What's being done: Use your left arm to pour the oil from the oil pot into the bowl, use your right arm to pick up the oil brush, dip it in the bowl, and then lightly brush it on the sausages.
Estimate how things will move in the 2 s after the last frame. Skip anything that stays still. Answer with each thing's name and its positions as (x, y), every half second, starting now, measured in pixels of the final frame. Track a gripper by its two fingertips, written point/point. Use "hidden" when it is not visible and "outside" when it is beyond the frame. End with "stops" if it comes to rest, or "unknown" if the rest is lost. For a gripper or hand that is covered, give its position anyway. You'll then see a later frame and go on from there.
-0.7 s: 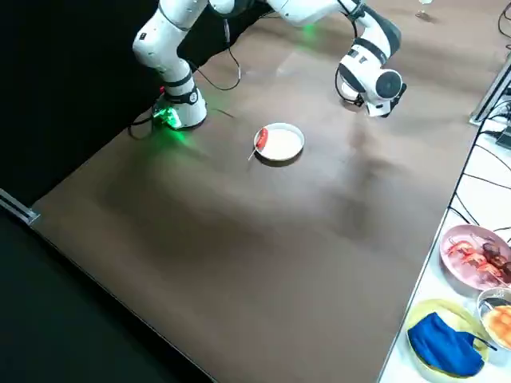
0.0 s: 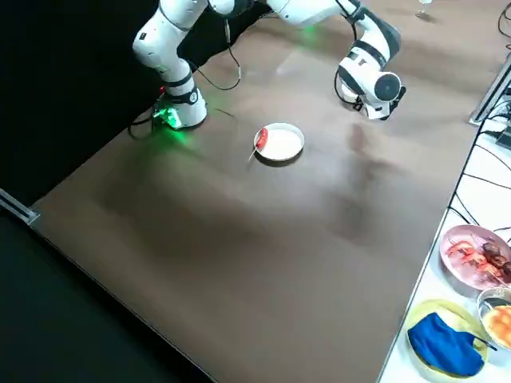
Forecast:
robot's right gripper: (358, 99)/(366, 87) (353, 99)/(363, 83) (354, 98)/(365, 74) (338, 61)/(348, 36) (327, 55)/(337, 31)

